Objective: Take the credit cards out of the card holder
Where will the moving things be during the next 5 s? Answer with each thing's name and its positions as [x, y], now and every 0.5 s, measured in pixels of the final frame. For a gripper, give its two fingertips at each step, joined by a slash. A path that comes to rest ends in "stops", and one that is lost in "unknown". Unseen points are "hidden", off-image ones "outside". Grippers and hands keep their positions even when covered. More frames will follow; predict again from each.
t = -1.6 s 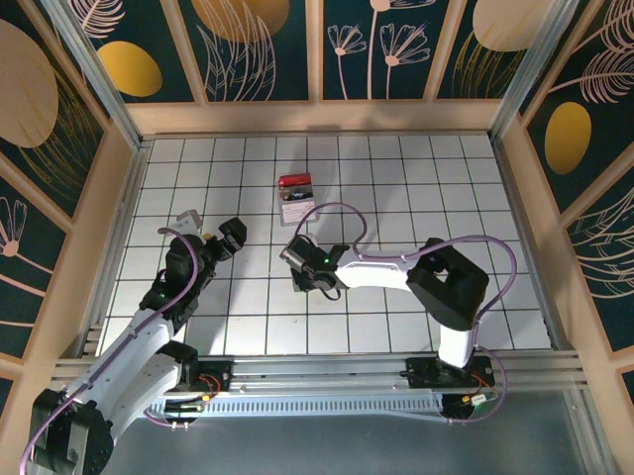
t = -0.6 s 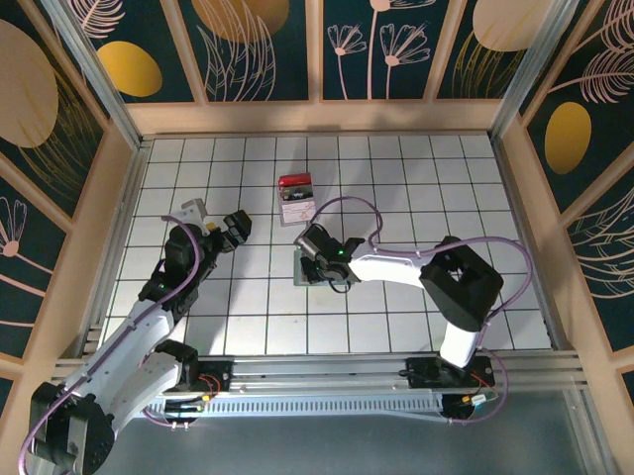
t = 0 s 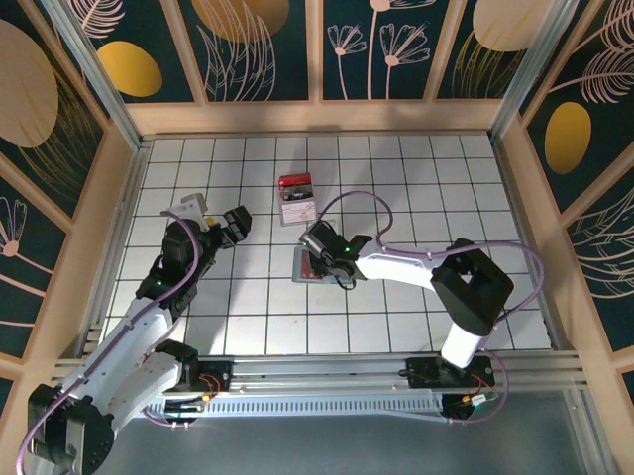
robot's left gripper: [213, 218]/[242, 208] [242, 225]/[277, 221] [256, 233]/[291, 232] [268, 243]/[301, 244] [275, 260]/[300, 258] [274, 265]/[298, 262] stops
robot's right gripper: [318, 261]/[330, 259] [337, 267]/[349, 266] [343, 264]/[352, 263] [344, 257]/[354, 256] [332, 251]/[339, 252] [323, 257]/[329, 257] [322, 261]/[328, 261] [321, 263]/[328, 264] [321, 264]/[326, 265] [324, 265]/[324, 265] [328, 264]/[329, 264]

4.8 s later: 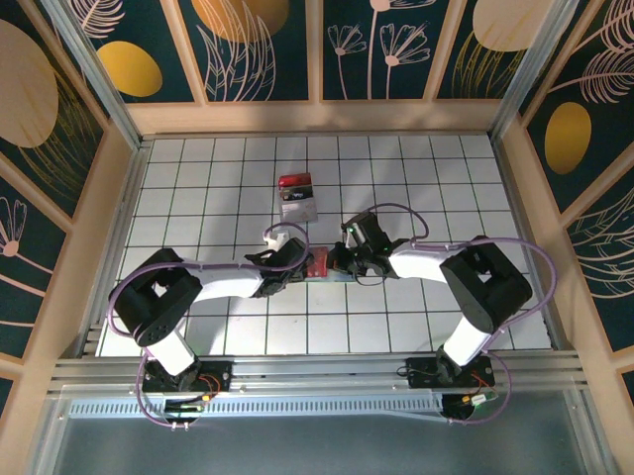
red credit card: [317, 262] [319, 263] [321, 264] [321, 262] [319, 259] [320, 258] [332, 255] [340, 241] [336, 237] [324, 228] [322, 226]
robot's left gripper: [275, 266]/[297, 264] [275, 272]/[297, 270] [279, 263]/[309, 260] [277, 266]/[306, 265] [278, 266]/[306, 264] [278, 266]/[306, 264] [279, 266]/[307, 264] [279, 262]/[309, 260] [276, 244]/[306, 238] [283, 227]/[308, 221] [294, 221]/[309, 219]
robot's right gripper: [327, 264]/[327, 264] [330, 264]/[330, 265] [332, 266]/[332, 266] [331, 264]/[332, 264] [321, 257]/[325, 259] [324, 259]/[324, 259] [337, 255]/[337, 255] [345, 243]/[345, 243] [343, 238]/[343, 238] [333, 229]/[333, 229] [327, 226]/[327, 226]

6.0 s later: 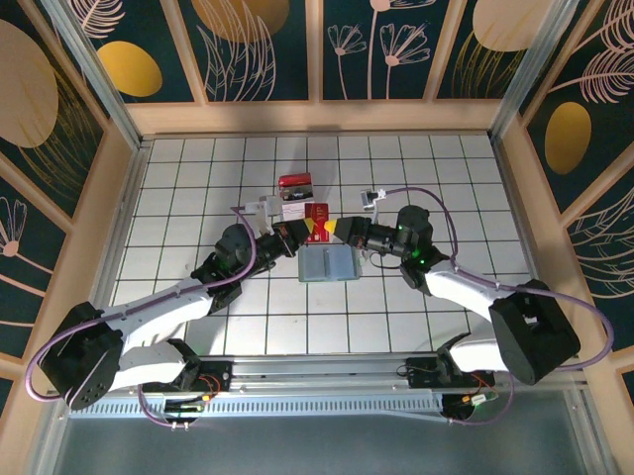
red credit card: [317, 223] [314, 219] [308, 207] [303, 191] [299, 176] [296, 169] [296, 173] [296, 175] stops
robot's left gripper: [311, 221]/[311, 221] [309, 218]/[310, 218] [301, 205]/[301, 205] [297, 182]/[298, 182] [297, 170]/[297, 171] [289, 171]/[289, 172] [290, 176]/[291, 176] [292, 172]/[292, 172] [292, 173]/[292, 174] [292, 181]/[292, 181] [293, 174]/[293, 175]
robot's right gripper: [326, 226]/[326, 226] [326, 228]/[330, 230] [342, 216]/[361, 219] [365, 210]/[391, 216] [373, 210]/[401, 216] stops

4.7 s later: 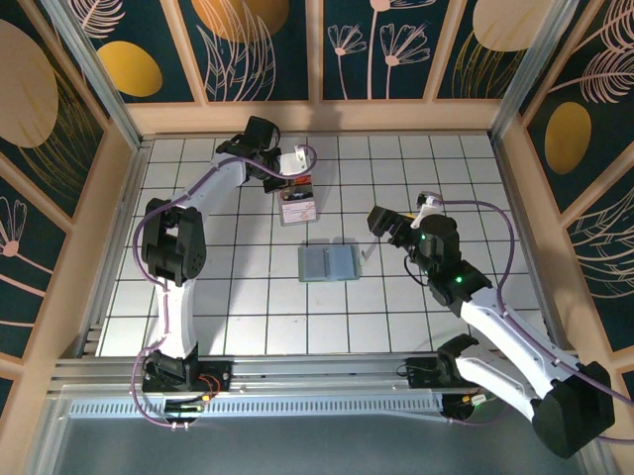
robot's left gripper: [291, 179]/[292, 179] [293, 179]/[293, 179] [295, 183]/[295, 183] [295, 186]/[295, 186] [295, 192]/[295, 192] [293, 189]/[296, 196] [289, 159]/[297, 175] [230, 167]/[266, 180] [206, 217]/[240, 209] [203, 221]/[234, 208] [204, 221]/[235, 208]
robot's right gripper: [375, 209]/[405, 217] [375, 209]/[404, 217] [375, 209]/[404, 217] [375, 209]/[404, 217] [368, 210]/[397, 218] [361, 209]/[391, 218] [350, 220]/[378, 224] [322, 241]/[338, 240] [307, 264]/[321, 260] [302, 269]/[323, 263] [306, 269]/[326, 264]

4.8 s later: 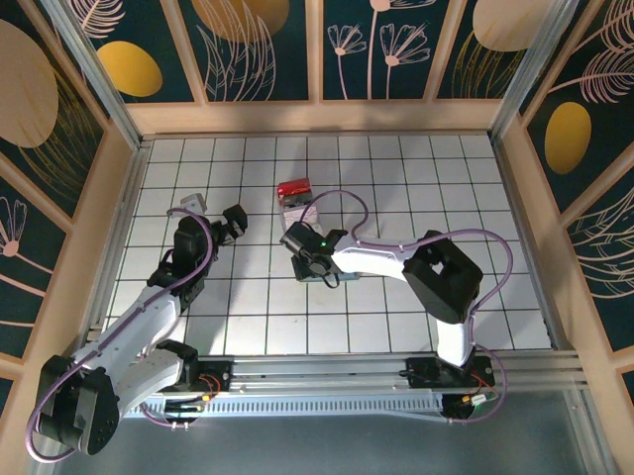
robot's left gripper: [203, 221]/[235, 208] [205, 221]/[236, 208] [209, 218]/[240, 209] [214, 219]/[246, 210] [212, 218]/[245, 209] [220, 217]/[253, 210] [239, 221]/[274, 218] [260, 242]/[296, 237] [268, 269]/[301, 262] [274, 278]/[300, 274] [278, 278]/[301, 276]
robot's right gripper: [304, 268]/[325, 262] [307, 269]/[322, 266] [306, 282]/[317, 279] [315, 278]/[330, 274] [322, 269]/[337, 265] [339, 267]/[351, 265] [352, 264]/[361, 263] [356, 249]/[363, 249] [343, 259]/[347, 259] [334, 267]/[336, 267] [328, 271]/[333, 271]

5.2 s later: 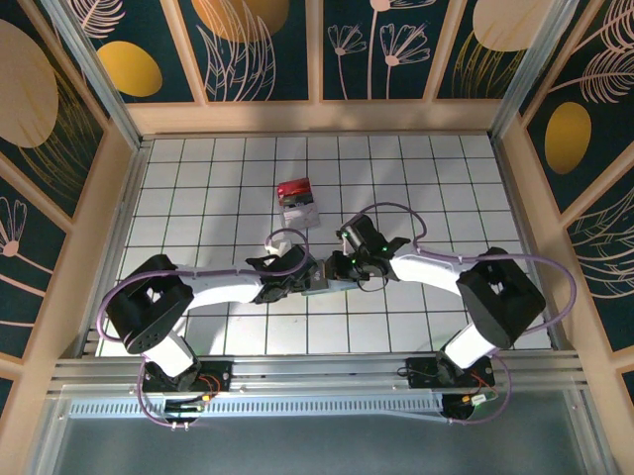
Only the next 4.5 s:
robot's left gripper: [278, 279]/[301, 276] [278, 279]/[302, 276] [278, 279]/[303, 277] [278, 278]/[302, 277] [277, 278]/[302, 277] [278, 278]/[303, 277] [278, 277]/[303, 277] [278, 276]/[303, 276] [278, 267]/[303, 268] [281, 260]/[308, 260]

